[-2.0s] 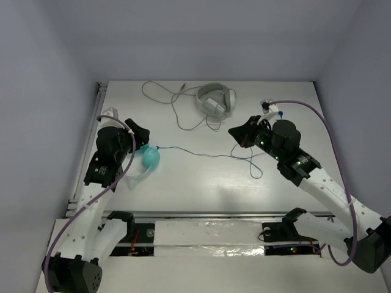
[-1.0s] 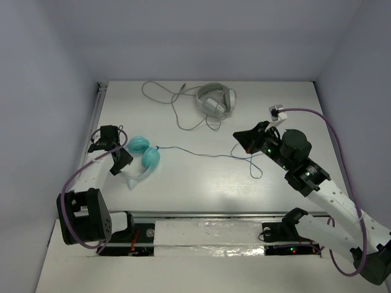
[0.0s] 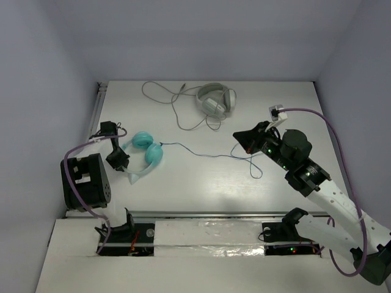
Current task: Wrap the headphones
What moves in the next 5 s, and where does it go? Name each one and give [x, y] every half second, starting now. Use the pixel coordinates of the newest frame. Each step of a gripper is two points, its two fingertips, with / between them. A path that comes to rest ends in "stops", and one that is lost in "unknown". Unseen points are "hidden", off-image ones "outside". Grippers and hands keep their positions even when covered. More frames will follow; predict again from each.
teal cat-ear headphones with blue cable: [143, 156] [150, 150] [161, 133] [168, 110] [171, 102] [168, 87] [165, 83] [160, 99] [169, 113] [187, 134] [199, 147]
robot's left gripper: [123, 170]/[126, 168] [128, 161]/[131, 160] [140, 135]/[143, 134] [149, 119]/[151, 118] [153, 113]/[155, 112] [151, 86]/[152, 85] [147, 84]/[149, 83] [139, 114]/[141, 112] [145, 121]/[148, 120] [165, 138]/[168, 138] [178, 145]/[181, 146]
robot's right gripper: [233, 133]/[233, 133] [233, 134]/[233, 134] [221, 138]/[233, 135] [208, 136]/[221, 129] [208, 137]/[217, 133] [212, 137]/[220, 134] [214, 139]/[214, 139] [216, 155]/[216, 155] [198, 176]/[198, 176] [205, 166]/[205, 166] [216, 161]/[216, 161]

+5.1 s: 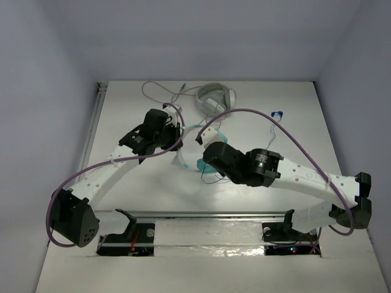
teal cat-ear headphones with blue cable: [202, 150] [204, 160] [208, 166] [209, 157] [210, 135] [210, 126] [208, 117] [204, 111] [191, 105] [178, 111] [185, 138]
robot's left gripper: [180, 144]/[183, 144] [185, 153]/[188, 154] [191, 156]/[193, 157] [191, 146]/[193, 147] [190, 128]/[193, 129] [188, 116]/[190, 117] [184, 108]/[187, 109] [182, 104]/[185, 104] [164, 110]/[167, 109] [152, 114]/[155, 113] [159, 141]/[162, 140]
robot's right gripper: [219, 157]/[219, 157] [222, 141]/[222, 141] [233, 131]/[233, 131] [230, 136]/[230, 136] [224, 134]/[228, 133] [215, 139]/[225, 136] [214, 149]/[224, 149] [218, 157]/[220, 157] [204, 180]/[204, 180] [199, 195]/[199, 195] [207, 182]/[207, 182]

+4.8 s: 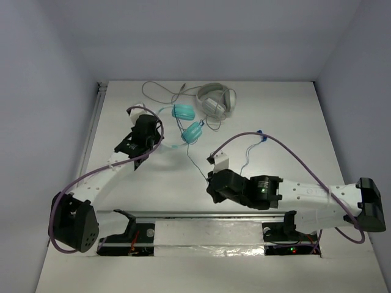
teal cat-ear headphones with blue cable: [178, 126] [197, 156] [205, 166] [207, 172] [210, 174] [212, 160] [213, 143] [209, 121] [208, 109] [207, 101] [194, 98]
robot's left gripper: [154, 134]/[157, 132] [175, 154]/[178, 154] [186, 162]/[189, 162] [182, 163]/[185, 164] [189, 164]/[192, 166] [191, 151]/[193, 152] [191, 132]/[194, 133] [185, 110]/[188, 111] [182, 99]/[185, 100] [182, 97]/[185, 97] [165, 100]/[168, 99]
robot's right gripper: [207, 189]/[207, 189] [207, 173]/[207, 173] [224, 155]/[224, 155] [230, 139]/[230, 139] [224, 137]/[224, 137] [229, 134]/[229, 134] [215, 144]/[223, 143] [214, 146]/[222, 145] [212, 150]/[220, 149] [214, 152]/[214, 152] [203, 177]/[203, 177]

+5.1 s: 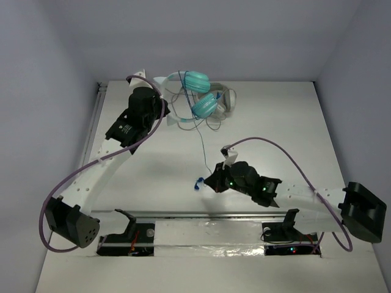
teal cat-ear headphones with blue cable: [191, 97] [185, 117] [199, 150] [198, 170] [206, 180] [210, 174] [211, 160] [213, 145] [215, 146] stops
robot's left gripper: [163, 103]/[166, 101] [158, 123]/[161, 122] [174, 148]/[177, 148] [173, 165]/[176, 165] [184, 169]/[187, 171] [189, 163]/[192, 165] [189, 149]/[192, 150] [192, 134]/[195, 136] [194, 135]/[197, 136] [196, 133]/[199, 134] [196, 141]/[199, 141]
robot's right gripper: [203, 181]/[203, 181] [206, 187]/[206, 187] [211, 170]/[211, 170] [222, 163]/[222, 163] [227, 147]/[227, 147] [229, 146]/[229, 146] [229, 141]/[235, 140] [224, 140]/[234, 138] [214, 142]/[223, 139] [209, 146]/[212, 145] [215, 164]/[216, 164]

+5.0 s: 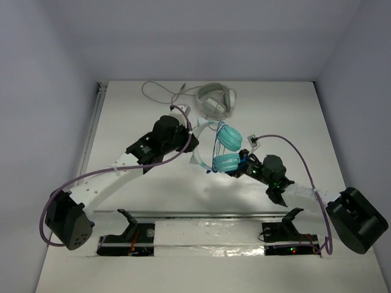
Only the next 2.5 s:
teal cat-ear headphones with blue cable: [218, 146] [219, 159] [217, 155] [217, 149] [216, 143] [214, 146]
robot's left gripper: [196, 141]/[199, 141] [198, 157]/[201, 157] [196, 155]/[198, 154] [193, 146]/[196, 146] [191, 146]/[198, 145] [168, 122]/[190, 119]
robot's right gripper: [215, 164]/[216, 164] [222, 175]/[223, 176] [234, 166]/[241, 173] [240, 166]/[246, 174] [244, 158]/[250, 165] [264, 139]/[264, 139]

